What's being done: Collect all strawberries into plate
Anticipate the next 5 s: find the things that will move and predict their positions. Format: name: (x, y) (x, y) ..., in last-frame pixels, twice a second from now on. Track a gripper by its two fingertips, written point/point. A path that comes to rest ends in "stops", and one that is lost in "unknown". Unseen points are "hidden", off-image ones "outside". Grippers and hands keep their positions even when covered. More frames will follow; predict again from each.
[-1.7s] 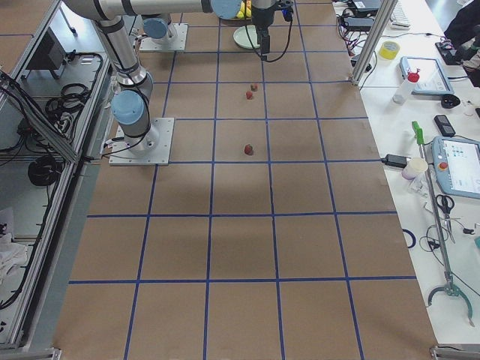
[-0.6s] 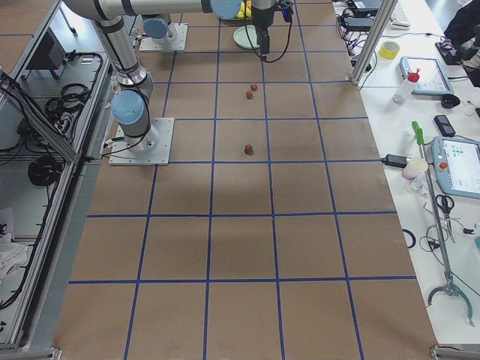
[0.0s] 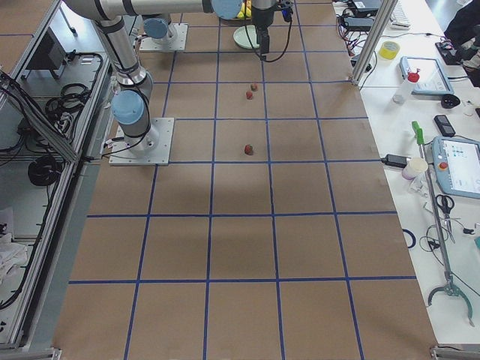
red strawberry: (253, 87) (253, 87) (253, 87) (253, 87) (254, 86) (255, 84) (251, 73) (247, 60) hidden hidden hidden
robot's right gripper: (260, 45)/(263, 60) (266, 48)/(268, 62) (260, 64)/(262, 77) (253, 77)/(254, 89) (252, 81)/(253, 91) (252, 84)/(253, 88) (252, 64)/(252, 69) (246, 58)/(246, 62) (248, 54)/(247, 65) (252, 69)/(251, 80) (249, 88)/(248, 98)

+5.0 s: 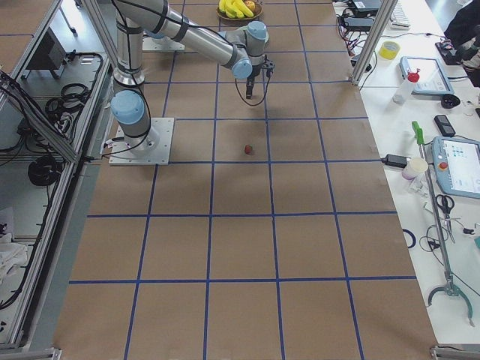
red strawberry: (249, 94) (249, 94) (249, 94) (247, 79) (246, 71) stops
robot's right gripper: (249, 88)/(248, 98) (247, 92)/(245, 102) (247, 94)/(247, 99) (248, 78)/(247, 83) (243, 64)/(242, 69) (245, 59)/(242, 70) (254, 77)/(252, 90) (253, 121)/(252, 136) (251, 138)/(252, 152) (244, 147)/(245, 155) (244, 146)/(244, 150)

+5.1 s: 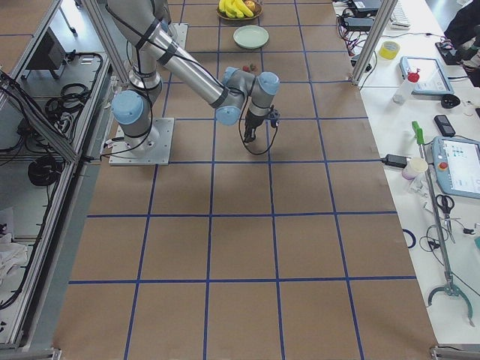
red strawberry: (248, 139) hidden hidden (245, 76) stops
robot's left gripper: outside outside outside outside outside outside outside/(255, 1) (257, 15)/(263, 23) (254, 34)/(262, 41) (254, 47)/(264, 53) (252, 56)/(262, 62)
robot's right gripper: (245, 138)/(246, 142) (244, 92)/(243, 96) (241, 66)/(241, 71) (243, 62)/(241, 72) (252, 59)/(251, 74) (270, 58)/(270, 73) (267, 51)/(268, 65) (263, 42)/(264, 57) stops

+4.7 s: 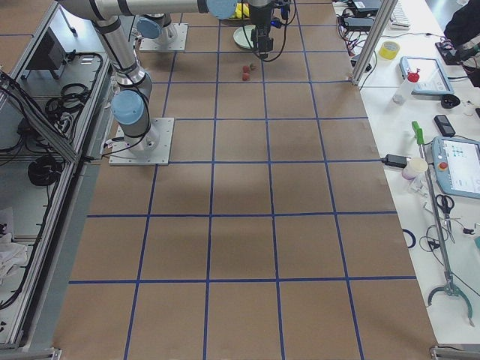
robot's left gripper: (254, 52)/(264, 58) (251, 58)/(261, 65) (250, 61)/(260, 67) (249, 63)/(257, 68) (249, 65)/(255, 69) (251, 66)/(255, 68) (260, 53)/(264, 56) (260, 36)/(262, 39) (250, 31)/(251, 34) (250, 29)/(250, 32) (251, 25)/(253, 33)

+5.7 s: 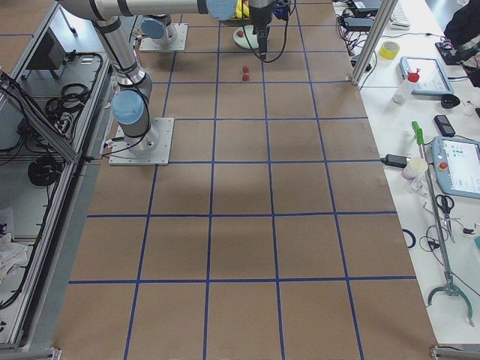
red strawberry: (245, 69) (245, 69) (245, 69) (246, 68) (246, 67) hidden hidden hidden hidden (252, 31) hidden
robot's left gripper: (252, 35)/(258, 44) (246, 48)/(252, 57) (244, 56)/(249, 65) (242, 60)/(246, 69) (242, 64)/(244, 69) (246, 62)/(247, 66) (255, 43)/(256, 46) (253, 26)/(254, 29) (250, 26)/(250, 31) (256, 24)/(259, 32) (253, 41)/(261, 49)

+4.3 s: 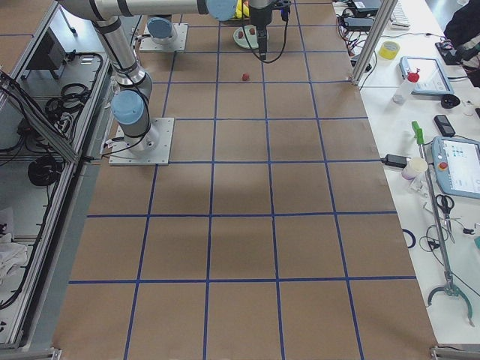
robot's left gripper: (254, 21)/(255, 29) (255, 34)/(261, 42) (249, 55)/(258, 62) (241, 70)/(251, 79) (238, 74)/(246, 82) (242, 78)/(243, 79) (249, 70)/(250, 71) (247, 67)/(252, 72) (250, 62)/(250, 72) (248, 67)/(249, 76) (248, 69)/(248, 77)

